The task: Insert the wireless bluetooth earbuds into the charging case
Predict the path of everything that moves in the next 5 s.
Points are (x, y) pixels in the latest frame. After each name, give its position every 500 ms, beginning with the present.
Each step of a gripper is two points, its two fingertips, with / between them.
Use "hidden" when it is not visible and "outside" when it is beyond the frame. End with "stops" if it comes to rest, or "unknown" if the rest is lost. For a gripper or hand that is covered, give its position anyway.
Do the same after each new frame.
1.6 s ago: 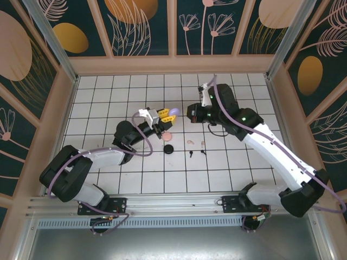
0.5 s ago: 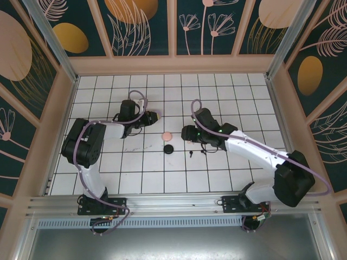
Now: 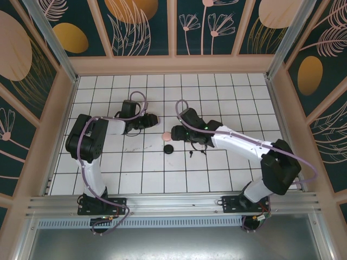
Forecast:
black round charging case: (169, 149) hidden hidden hidden hidden hidden hidden hidden hidden hidden (173, 97)
robot's left gripper: (154, 121)/(158, 120) (143, 117)/(150, 115) (131, 99)/(140, 97) (121, 94)/(137, 91) (118, 93)/(134, 88) (116, 93)/(132, 87) (116, 92)/(132, 87) (117, 92)/(132, 87) (124, 97)/(136, 92) (144, 107)/(155, 109) (156, 108)/(164, 111)
robot's right gripper: (175, 134)/(188, 134) (169, 142)/(183, 141) (163, 149)/(177, 144) (164, 152)/(176, 146) (161, 157)/(171, 152) (158, 154)/(169, 147) (159, 157)/(169, 149) (160, 156)/(167, 151) (165, 143)/(173, 140) (175, 102)/(183, 105) (170, 92)/(175, 99)

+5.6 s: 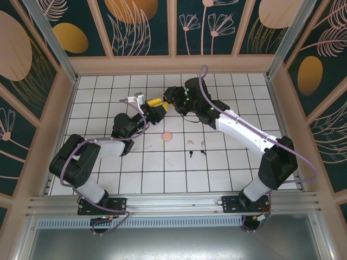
black round charging case: (169, 99) (169, 100) (169, 100) (169, 100) (171, 101) (179, 107) (181, 112) stops
robot's left gripper: (161, 100)/(167, 103) (165, 98)/(169, 100) (167, 98)/(169, 99) (167, 98)/(168, 99) (170, 102)/(171, 103) (178, 107)/(179, 109) (180, 112)/(180, 114) stops
robot's right gripper: (165, 94)/(170, 101) (164, 95)/(169, 101) (164, 95)/(169, 101) (162, 90)/(170, 102) (189, 90)/(200, 99) (189, 111)/(201, 109) (184, 114)/(194, 110) (189, 108)/(199, 106) (188, 113)/(196, 111) (182, 113)/(189, 111) (185, 110)/(192, 109)

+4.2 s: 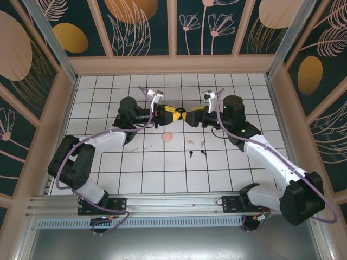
black round charging case: (180, 113) (180, 113) (180, 113) (180, 113) (180, 113) (181, 111) (183, 109) (187, 109) (192, 110) (184, 112) (180, 113)
robot's left gripper: (179, 113)/(180, 114) (179, 112)/(179, 114) (179, 113)/(179, 114) (179, 113)/(179, 115) (179, 113)/(179, 115) (179, 113)/(179, 115) (178, 110)/(179, 114) (177, 97)/(182, 106) (179, 104)/(182, 113) (179, 109)/(181, 118) (180, 113)/(181, 119)
robot's right gripper: (183, 114)/(191, 111) (184, 111)/(191, 109) (187, 113)/(194, 111) (186, 117)/(191, 115) (184, 114)/(189, 113) (183, 114)/(186, 113) (183, 112)/(183, 112) (194, 106)/(194, 106) (199, 108)/(199, 108) (189, 112)/(190, 112) (184, 111)/(184, 111)

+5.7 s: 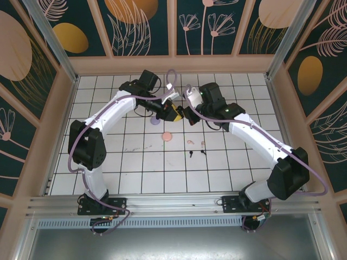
black round charging case: (179, 113) (180, 112) (171, 107) (160, 103) (154, 100) (153, 100) (153, 100) (153, 100) (153, 100) (153, 100) (156, 104)
robot's left gripper: (180, 116)/(180, 118) (180, 116)/(181, 118) (173, 107)/(174, 110) (161, 105)/(163, 108) (156, 101)/(159, 103) (156, 101)/(158, 104) (156, 101)/(158, 104) (156, 101)/(159, 104) (156, 101)/(159, 104) (156, 101)/(159, 104) (159, 104)/(161, 107)
robot's right gripper: (184, 111)/(184, 111) (186, 108)/(195, 103) (197, 127)/(208, 126) (191, 145)/(201, 146) (190, 151)/(197, 152) (189, 151)/(196, 153) (188, 150)/(194, 151) (187, 151)/(193, 152) (189, 151)/(192, 152) (189, 149)/(191, 149) (180, 115)/(182, 115)

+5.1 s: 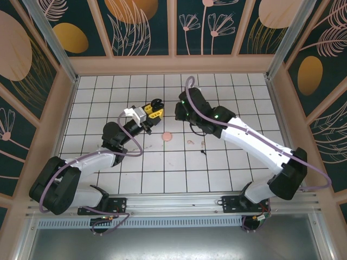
black round charging case: (157, 105) (159, 108) (161, 109) (161, 109) (162, 109) (162, 109) (163, 110) (164, 111) (163, 109) stops
robot's left gripper: (160, 106)/(162, 109) (162, 109)/(165, 112) (164, 110)/(167, 113) (165, 109)/(167, 113) (165, 110)/(168, 114) (166, 110)/(168, 114) (166, 110)/(168, 114) (167, 112)/(169, 116) (166, 110)/(168, 113) stops
robot's right gripper: (179, 108)/(181, 108) (176, 92)/(179, 92) (162, 100)/(164, 99) (162, 105)/(165, 104) (162, 105)/(164, 105) (162, 105)/(164, 105) (161, 106)/(163, 106) (161, 113)/(165, 111) (171, 97)/(184, 95) (194, 134)/(205, 135) (200, 152)/(211, 153)

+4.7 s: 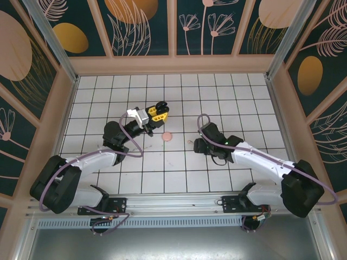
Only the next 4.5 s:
robot's right gripper: (198, 145)/(209, 146) (199, 152)/(209, 153) (197, 153)/(205, 154) (198, 147)/(207, 148) (200, 150)/(206, 150) (200, 150)/(205, 150) (200, 151)/(206, 151) (201, 151)/(205, 151) (202, 150)/(204, 150) (197, 133)/(199, 133)

